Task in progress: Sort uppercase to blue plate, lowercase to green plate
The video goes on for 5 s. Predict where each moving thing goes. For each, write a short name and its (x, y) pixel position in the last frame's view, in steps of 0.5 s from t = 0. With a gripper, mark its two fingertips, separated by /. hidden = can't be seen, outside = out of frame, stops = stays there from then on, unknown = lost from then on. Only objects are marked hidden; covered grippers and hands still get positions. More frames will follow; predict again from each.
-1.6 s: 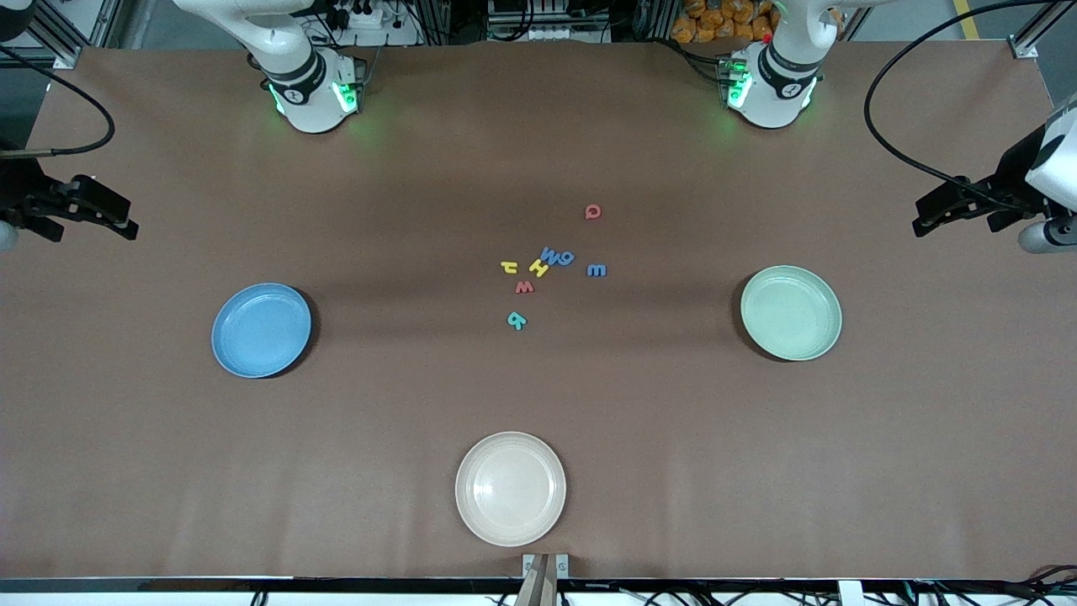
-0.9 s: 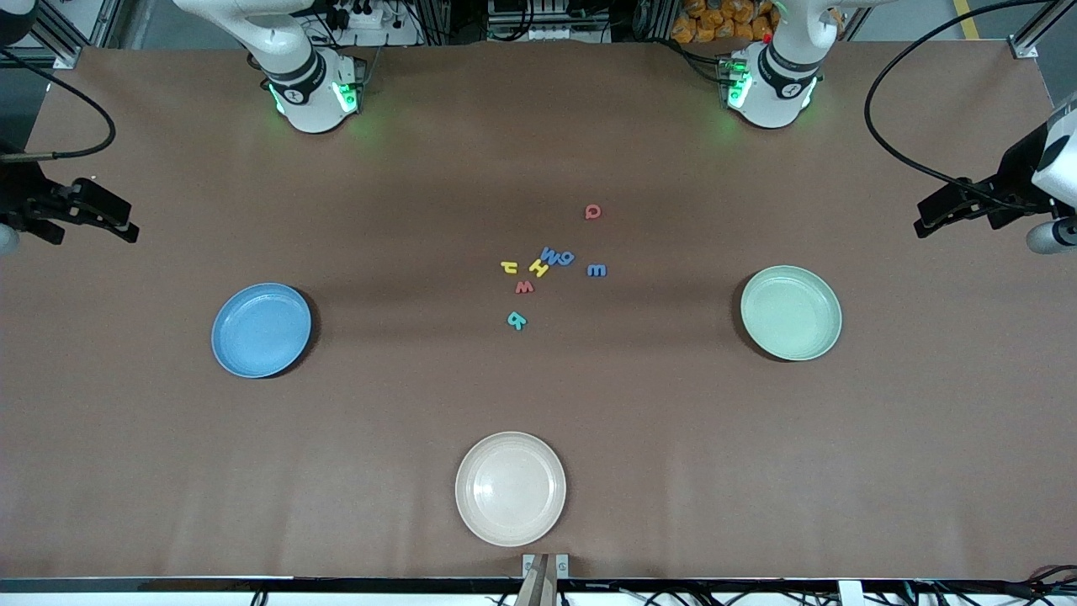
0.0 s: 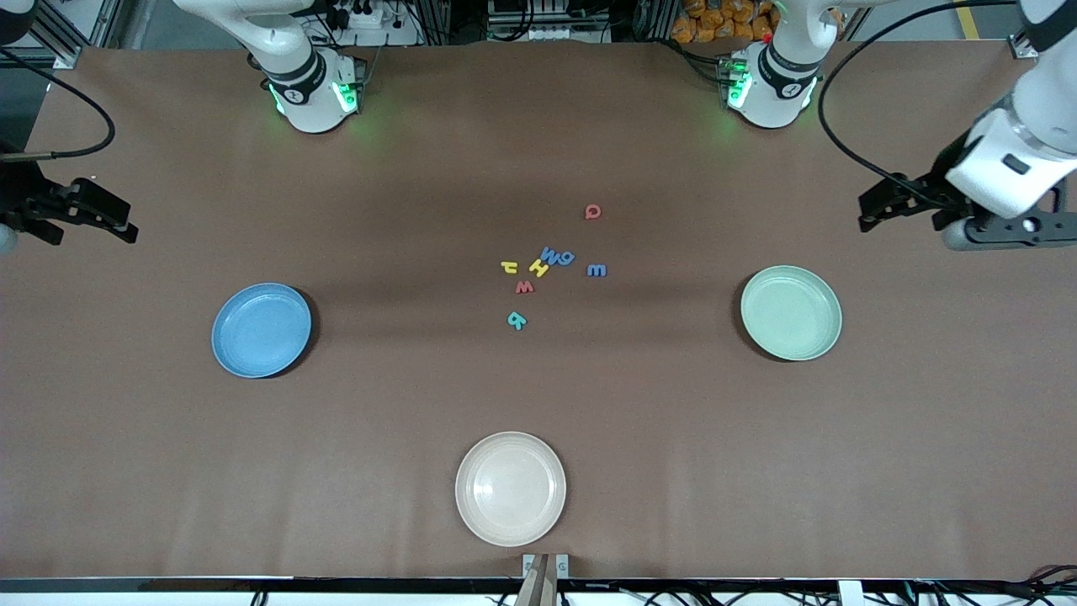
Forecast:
robot's left gripper: (866, 227)/(934, 224) (784, 213)/(847, 219) (700, 223)/(758, 225) (647, 239)/(699, 238) (586, 235)/(635, 235) (574, 245)/(619, 247) (577, 250)/(620, 252) (582, 258)/(621, 260) (583, 263)/(619, 264) stops

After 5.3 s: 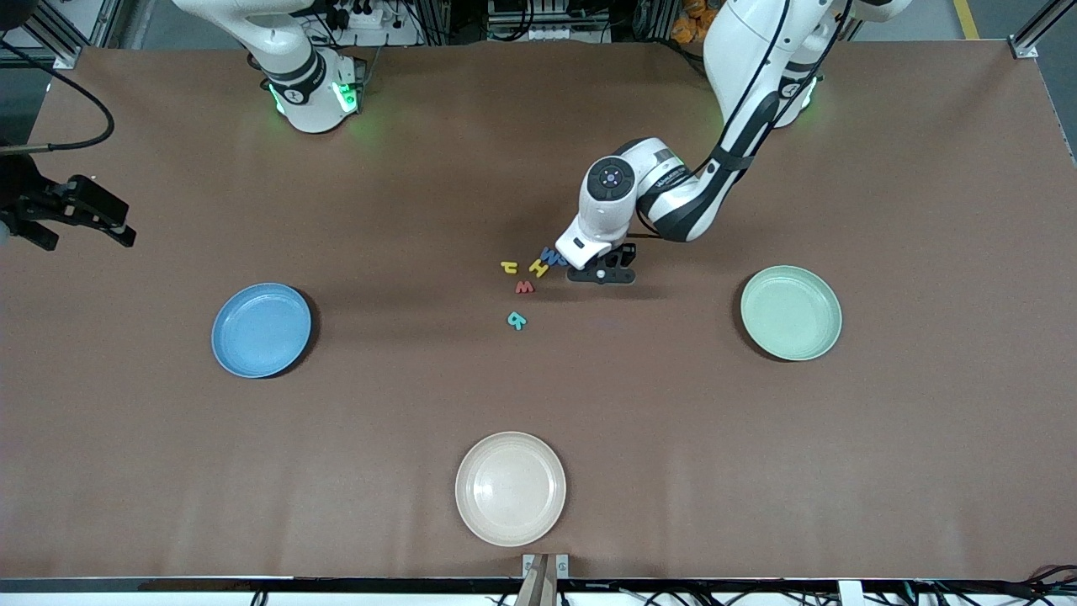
robot's left gripper: (580, 267)/(608, 268) (583, 269)/(601, 269) (584, 269)/(601, 270) (635, 292)/(655, 293) (752, 313)/(774, 315) (797, 315)/(819, 317) (771, 316)/(791, 317) (765, 317)/(797, 320) (768, 324)/(809, 327) (772, 325)/(818, 328) (775, 329)/(819, 332)
robot's right gripper: (59, 244)/(130, 241) (67, 247)/(137, 243) (102, 261)/(170, 255) (118, 262)/(187, 254) (173, 265)/(238, 262) (307, 273)/(366, 278) (394, 282)/(449, 280) (464, 302)/(506, 286) (491, 315)/(521, 290) (500, 326)/(524, 303) (506, 328)/(525, 307)

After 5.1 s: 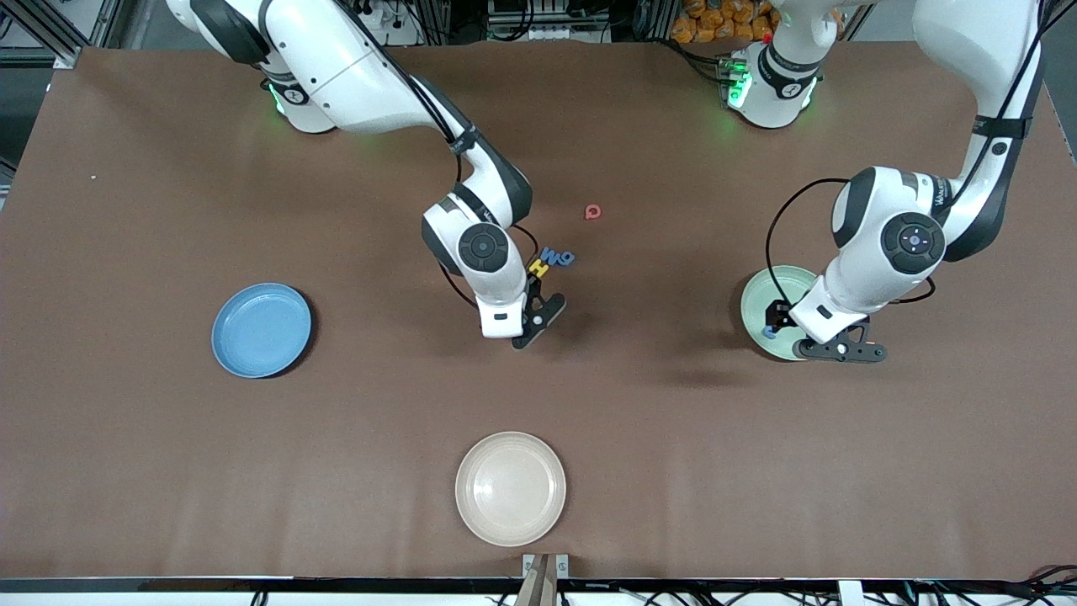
robot's left gripper: (775, 329)/(818, 332) (776, 332)/(814, 334) (778, 333)/(805, 335) (751, 328)/(776, 330) (669, 293)/(695, 299) (591, 249)/(619, 268) (541, 247)/(561, 274) (522, 262)/(536, 291) (499, 245)/(510, 277) stops
robot's right gripper: (507, 328)/(526, 308) (510, 329)/(526, 312) (514, 328)/(523, 318) (465, 328)/(476, 319) (326, 306)/(340, 299) (253, 307)/(267, 304) (253, 325)/(267, 322) (219, 333)/(262, 325) (152, 317)/(208, 309) (116, 289)/(177, 279) (109, 279)/(170, 269)

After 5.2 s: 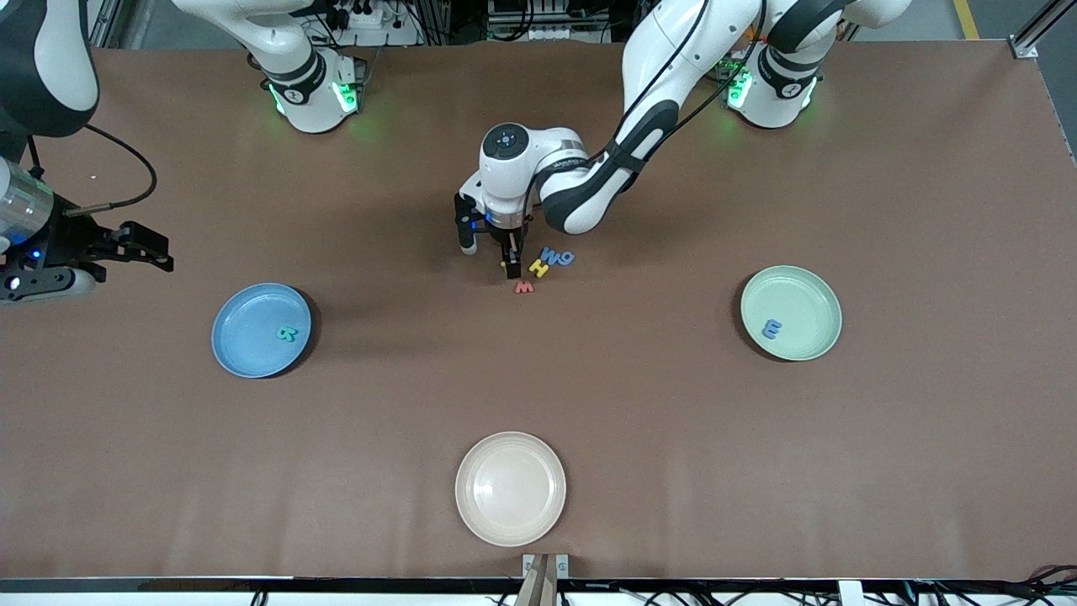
robot's left gripper: (504, 244)/(510, 275) (507, 246)/(512, 276) (507, 247)/(511, 276) (505, 251)/(510, 279) (505, 259)/(510, 284) (506, 271)/(508, 283) (513, 280)/(516, 292) (547, 290)/(552, 301) (660, 324)/(670, 335) (734, 318)/(745, 328) (786, 315)/(798, 324)
robot's right gripper: (107, 275)/(169, 266) (109, 277)/(170, 268) (111, 278)/(171, 269) (112, 278)/(172, 269) (111, 279)/(172, 270) (110, 280)/(171, 272) (111, 280)/(172, 271) (112, 279)/(173, 270) (159, 277)/(219, 274) (280, 274)/(336, 280) (379, 258)/(429, 272)

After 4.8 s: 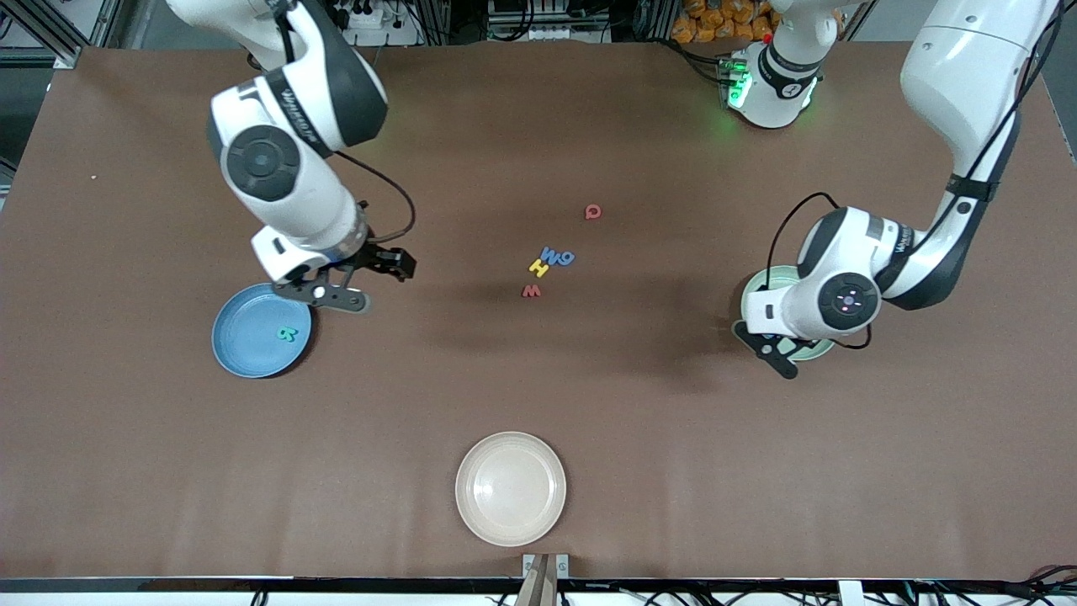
robot's left gripper: (767, 316)/(779, 326) (787, 310)/(799, 319) (771, 306)/(800, 326) (756, 318)/(799, 342) (747, 320)/(797, 337) (753, 316)/(807, 334) (770, 309)/(828, 320) (765, 307)/(825, 312) (727, 294)/(784, 304) (658, 271)/(710, 287) (602, 265)/(651, 275)
robot's right gripper: (347, 265)/(400, 275) (426, 249)/(473, 268) (494, 249)/(531, 269) (519, 254)/(546, 272) (523, 260)/(546, 276) (525, 262)/(546, 277) (528, 266)/(545, 279) (532, 266)/(543, 274) (521, 265)/(533, 273) (443, 279)/(458, 286) (316, 297)/(334, 302)

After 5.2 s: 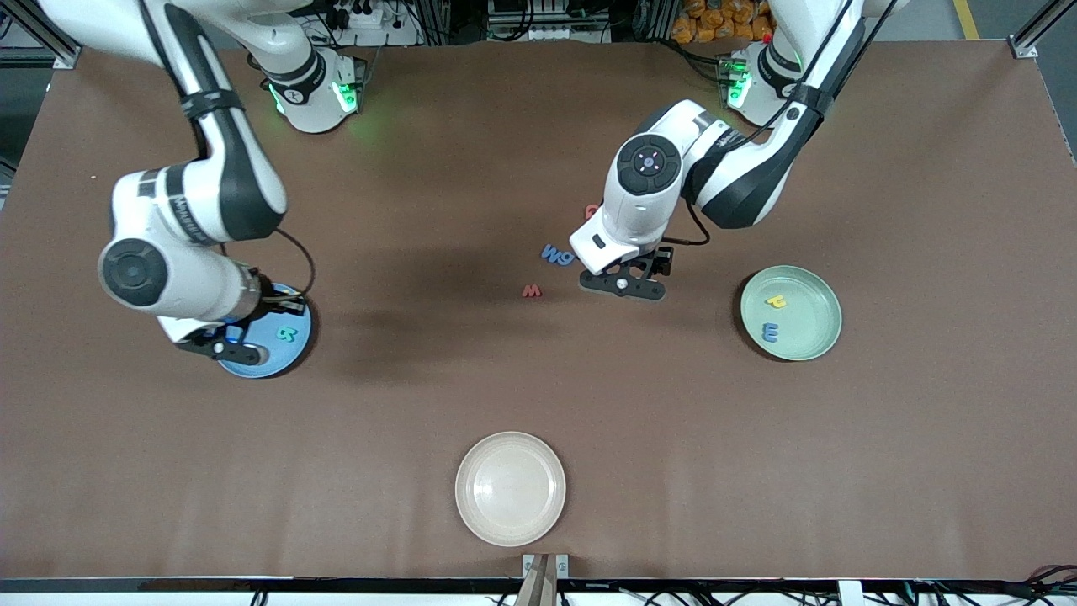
robot's left gripper: (595, 266)/(645, 274) (557, 252)/(606, 264) (530, 250)/(562, 281) (525, 259)/(544, 298) (528, 265)/(539, 303) (523, 264)/(531, 301) (530, 272)/(537, 308) (531, 275)/(538, 310) (531, 283)/(536, 307) (528, 289)/(534, 310) (527, 293)/(530, 308)
robot's right gripper: (282, 302)/(299, 306) (225, 310)/(242, 311) (207, 312)/(224, 311) (198, 321)/(233, 319) (163, 324)/(214, 321) (134, 303)/(189, 300) (133, 304)/(189, 299) (140, 295)/(195, 293) (142, 287)/(198, 285) (86, 264)/(146, 263) (79, 270)/(141, 268)

